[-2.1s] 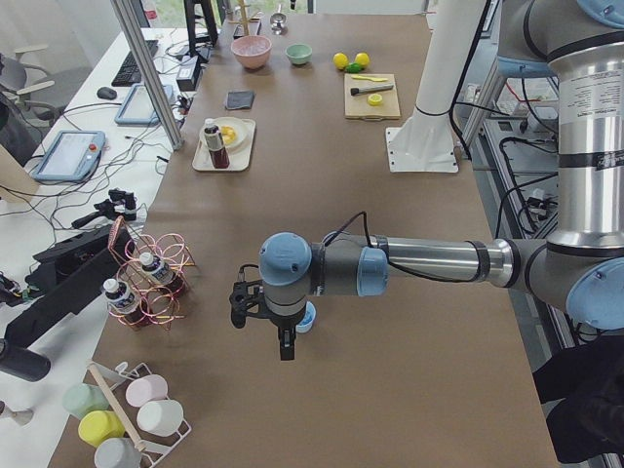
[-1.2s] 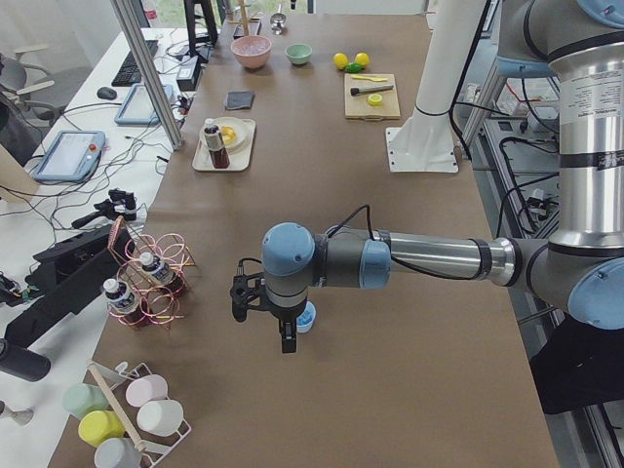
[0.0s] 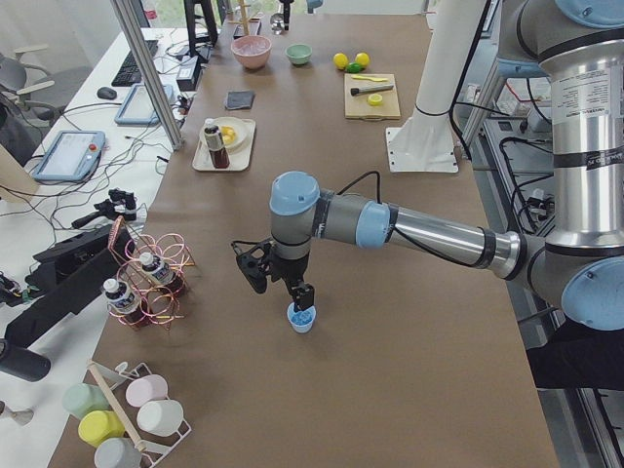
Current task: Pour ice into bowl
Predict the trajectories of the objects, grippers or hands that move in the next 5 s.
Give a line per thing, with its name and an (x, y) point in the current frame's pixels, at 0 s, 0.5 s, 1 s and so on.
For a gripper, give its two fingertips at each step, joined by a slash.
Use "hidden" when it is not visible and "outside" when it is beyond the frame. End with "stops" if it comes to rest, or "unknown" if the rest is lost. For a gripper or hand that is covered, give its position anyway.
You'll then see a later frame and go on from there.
green bowl: (298, 55) (298, 55) (298, 55) (298, 55) (298, 55) (302, 54) (293, 51) (283, 48) (275, 57) (267, 65) (263, 82)
robot's left gripper: (297, 309)/(277, 282) (284, 278)/(259, 257) (290, 265)/(262, 250) (302, 268)/(273, 259) (300, 258)/(271, 253) (307, 269)/(278, 268) (315, 284)/(287, 287) (320, 287)/(293, 290) (310, 282)/(282, 284) (308, 290)/(279, 292) (309, 296)/(281, 299)
robot's right gripper: (289, 32)/(290, 24) (286, 42)/(286, 33) (287, 48)/(286, 40) (295, 52)/(292, 44) (301, 52)/(299, 46) (302, 50)/(302, 49) (298, 50)/(298, 49) (283, 42)/(283, 41) (272, 33)/(272, 32) (266, 45)/(267, 45) (266, 70)/(266, 70)

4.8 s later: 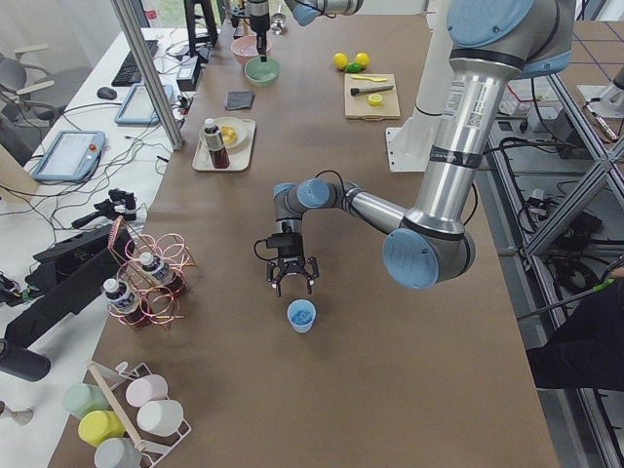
light blue cup: (301, 316) (301, 316) (301, 316) (301, 316) (303, 318) (304, 323) (303, 331) (298, 320) (292, 295) (289, 262) (293, 219)
green bowl: (261, 71) (268, 102) (281, 135) (294, 159) (304, 172) (308, 179) stops
robot's left gripper: (309, 295)/(280, 297) (310, 297)/(281, 299) (314, 297)/(286, 299) (317, 300)/(289, 303) (322, 311)/(293, 315) (325, 323)/(295, 327) (322, 339)/(294, 342) (316, 342)/(295, 345) (309, 317)/(288, 320) (297, 271)/(277, 272) (291, 222)/(272, 220)
robot's right gripper: (265, 61)/(265, 60) (271, 91)/(271, 90) (282, 122)/(282, 122) (293, 147)/(293, 146) (305, 166)/(305, 165) (305, 168)/(305, 167) (289, 157)/(290, 147) (263, 114)/(263, 103) (249, 68)/(248, 58) (252, 38)/(251, 30) (269, 22)/(269, 15)

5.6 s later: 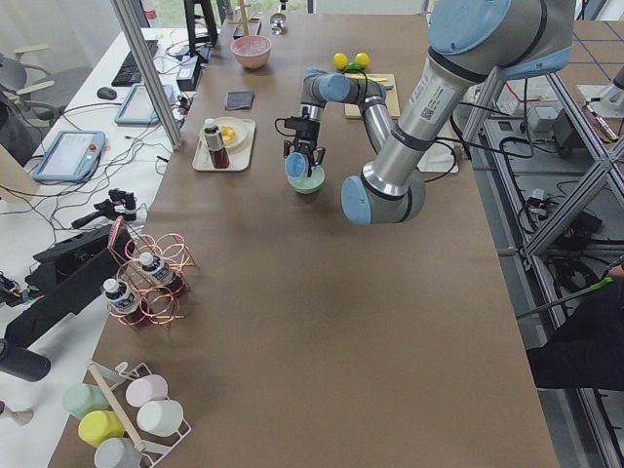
light blue cup: (297, 165) (298, 158) (299, 151) (300, 148) (302, 154) (305, 157) (307, 161) (308, 162) (304, 158) (300, 155) (293, 153)
robot's left gripper: (308, 177)/(292, 173) (314, 159)/(299, 153) (311, 157)/(296, 150) (306, 155)/(292, 148) (310, 161)/(295, 154) (317, 159)/(302, 153) (317, 158)/(302, 153) (316, 162)/(301, 157) (310, 156)/(294, 151) (305, 151)/(290, 147) (299, 150)/(284, 146)

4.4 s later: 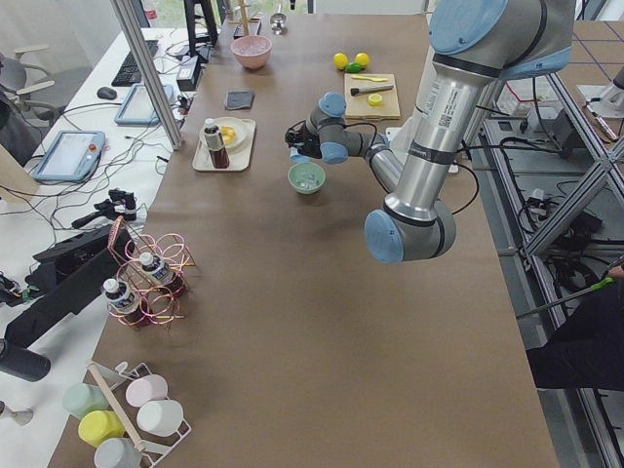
light blue cup: (300, 155) (295, 152) (278, 157) (260, 189) (242, 226) (261, 280) (280, 330) (305, 336) (311, 344) (309, 343) (305, 339)
robot's left gripper: (306, 151)/(290, 147) (301, 149)/(285, 145) (285, 158)/(268, 153) (265, 176)/(246, 170) (252, 230)/(231, 226) (265, 303)/(240, 301) (298, 339)/(273, 339) (325, 342)/(302, 347) (330, 357)/(307, 363) (323, 355)/(301, 361) (318, 349)/(296, 354)

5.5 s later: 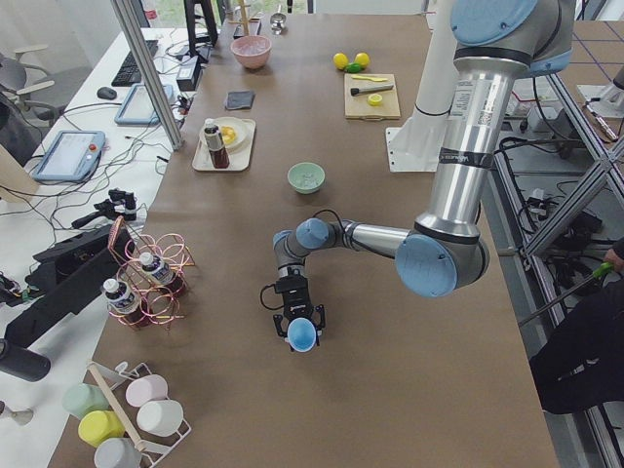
green bowl: (306, 178) (306, 178) (306, 178) (306, 178) (306, 178) (306, 178) (306, 178) (306, 178) (303, 175) (299, 169) (285, 144)
robot's left gripper: (317, 347)/(294, 352) (315, 347)/(291, 351) (317, 343)/(290, 348) (313, 333)/(283, 337) (312, 324)/(282, 328) (325, 298)/(296, 304) (324, 260)/(294, 265) (282, 264)/(253, 264) (257, 317)/(232, 307) (250, 395)/(230, 368) (238, 404)/(222, 366)
robot's right gripper: (293, 15)/(294, 7) (292, 15)/(293, 7) (279, 31)/(283, 23) (279, 79)/(285, 69) (298, 125)/(303, 112) (317, 161)/(318, 146) (317, 174)/(317, 158) (312, 171)/(312, 162) (307, 168)/(307, 166) (298, 160)/(298, 160) (284, 138)/(284, 137)

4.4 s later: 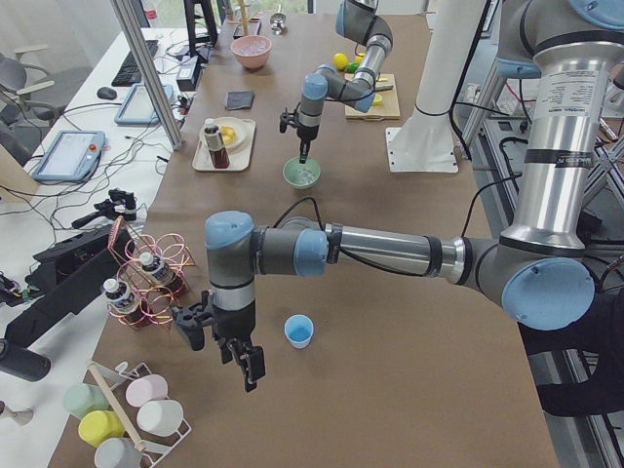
green bowl: (301, 173) (287, 148) (281, 116) (283, 87) (288, 62) (293, 41) (298, 39) (302, 41) stops
robot's left gripper: (250, 387)/(228, 361) (240, 406)/(224, 369) (237, 374)/(226, 335) (242, 343)/(238, 307) (248, 319)/(248, 284) (257, 321)/(258, 287) (267, 334)/(266, 299) (274, 343)/(273, 307) (275, 345)/(277, 309) (279, 348)/(281, 313) (280, 351)/(281, 315)
robot's right gripper: (300, 162)/(300, 162) (286, 142)/(286, 141) (280, 108)/(280, 107) (279, 72)/(279, 72) (284, 49)/(284, 49) (292, 37)/(292, 37) (299, 36)/(298, 36) (302, 39)/(302, 38) (303, 39)/(303, 39) (303, 40)/(301, 35) (298, 34)/(296, 27)

